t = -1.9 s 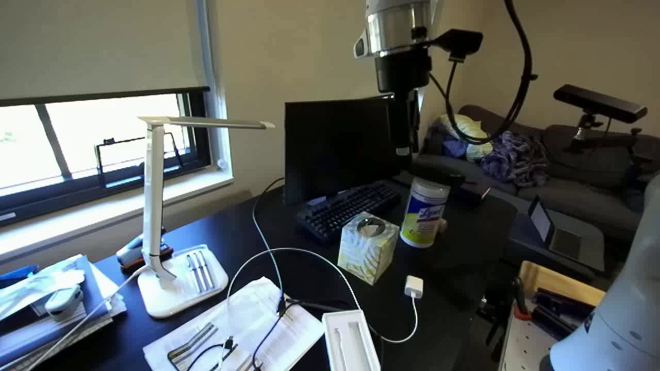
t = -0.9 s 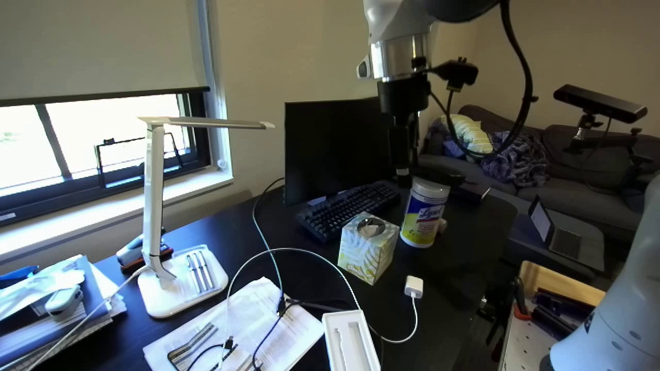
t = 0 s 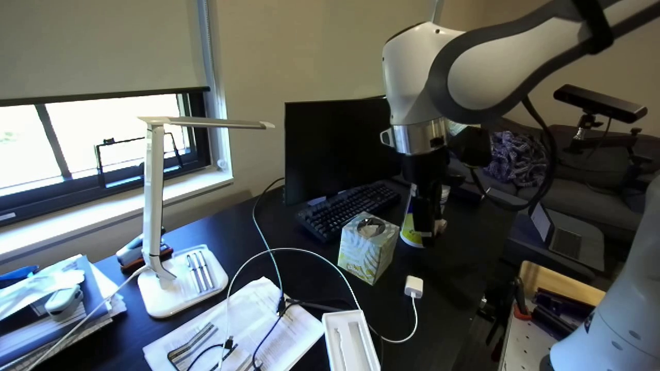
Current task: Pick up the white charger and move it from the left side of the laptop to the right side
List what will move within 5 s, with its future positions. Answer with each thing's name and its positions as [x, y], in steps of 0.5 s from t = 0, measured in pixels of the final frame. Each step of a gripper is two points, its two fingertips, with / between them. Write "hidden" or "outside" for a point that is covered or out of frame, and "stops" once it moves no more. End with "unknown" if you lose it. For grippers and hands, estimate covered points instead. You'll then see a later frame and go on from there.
black robot gripper: [426, 247]/[434, 222] [420, 271]/[438, 245] [390, 241]/[424, 235] [382, 233]/[418, 231] [367, 230]/[403, 236] [363, 253]/[402, 259] [362, 256]/[400, 263] [362, 264]/[399, 275] [353, 260]/[388, 276] [356, 273]/[395, 292] [360, 286]/[402, 308]

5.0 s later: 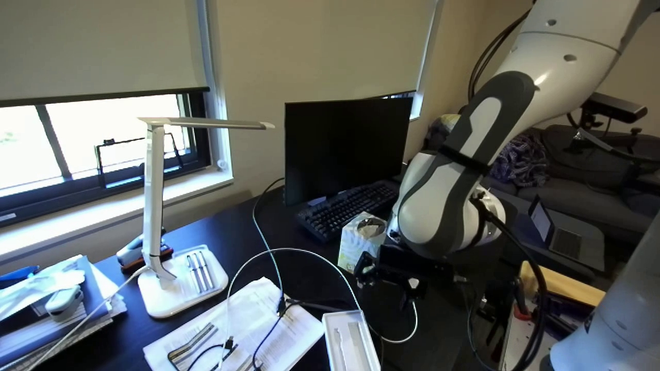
white charger with cable: [414, 286] [413, 286] [413, 287] [414, 288] [415, 287] [416, 286] [417, 287] [421, 288] [421, 288] [436, 278] [457, 273]
black robot gripper: [360, 286]/[402, 308] [372, 285]/[416, 303] [388, 288]/[429, 306] [394, 286]/[434, 304] [400, 285]/[432, 297] [404, 284]/[428, 291] [407, 282]/[427, 289] [412, 282]/[431, 289] [412, 281]/[431, 288] [427, 272]/[446, 279] [450, 267]/[467, 275]

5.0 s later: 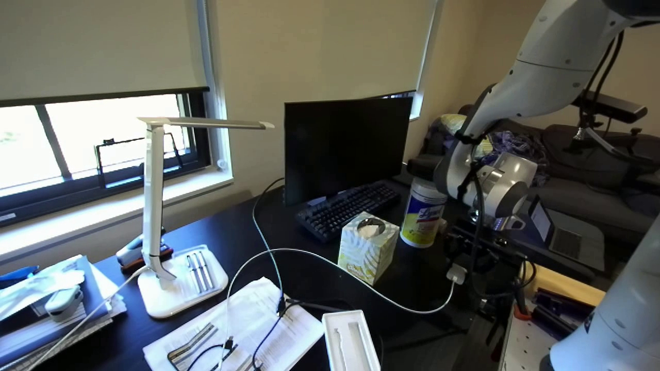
white charger with cable: [457, 273] [475, 268] [476, 246] [441, 257] [414, 250] [409, 182] [418, 160] [451, 132] [477, 116] [487, 107] [492, 99]
black robot gripper: [450, 267]/[467, 275] [468, 261]/[486, 269] [469, 240]/[487, 248] [432, 250]/[452, 256] [402, 244]/[424, 249] [400, 174]/[421, 182] [407, 152]/[430, 161] [438, 125]/[463, 132] [465, 113]/[488, 113] [474, 105]/[496, 103] [478, 98]/[501, 94]

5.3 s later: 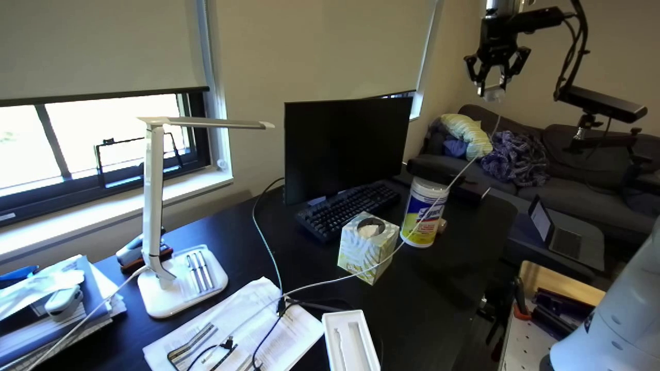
white charger with cable: [494, 95] [526, 81] [540, 67] [531, 66] [528, 81] [532, 87] [533, 82] [515, 87] [506, 92] [510, 92] [514, 92]
black robot gripper: [481, 95]/[503, 90] [514, 83]/[537, 80] [529, 69]/[552, 66] [520, 68]/[542, 66] [518, 82]/[538, 81] [525, 85]/[541, 88] [529, 80]/[542, 84] [509, 84]/[524, 89] [499, 89]/[516, 92] [502, 92]/[520, 91] [505, 94]/[523, 91]

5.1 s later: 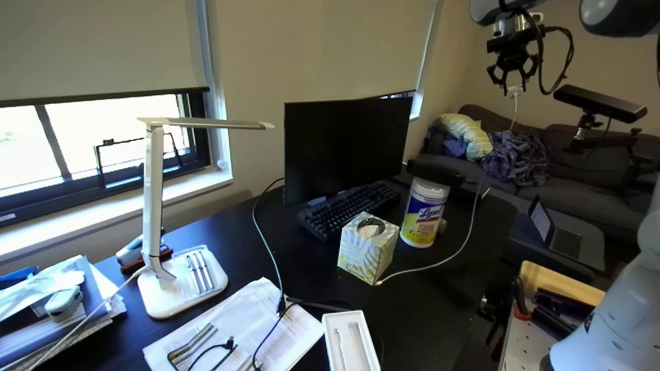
white charger with cable: [515, 92] [518, 109] [507, 118] [496, 126] [482, 129] [478, 132] [480, 130] [477, 129] [462, 137] [451, 155] [441, 169]
black robot gripper: [505, 94]/[524, 91] [508, 112]/[523, 105] [498, 121]/[510, 113] [487, 129]/[497, 121] [476, 133]/[483, 125] [474, 136]/[479, 128] [477, 134]/[481, 126] [476, 134]/[477, 125] [463, 141]/[460, 133] [453, 158]/[447, 150] [443, 172]/[436, 165]

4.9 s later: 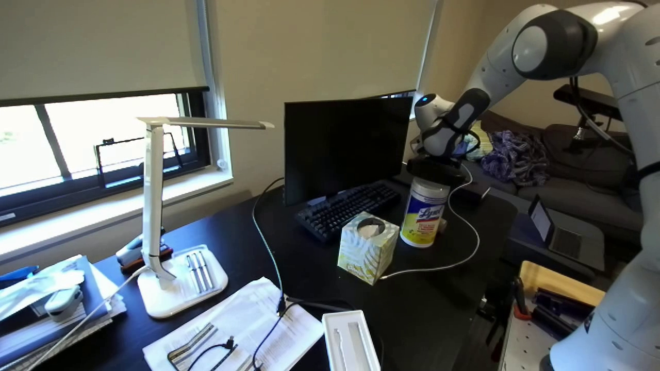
white charger with cable: [441, 170] [440, 164] [440, 166] [441, 184] [446, 199] stops
black robot gripper: [443, 173]/[436, 166] [443, 167]/[434, 160] [444, 169]/[434, 162] [446, 186]/[434, 180] [451, 201]/[439, 195] [452, 202]/[440, 196] [451, 202]/[437, 195] [451, 203]/[434, 194] [451, 202]/[431, 191] [450, 194]/[425, 182] [448, 184]/[422, 171]

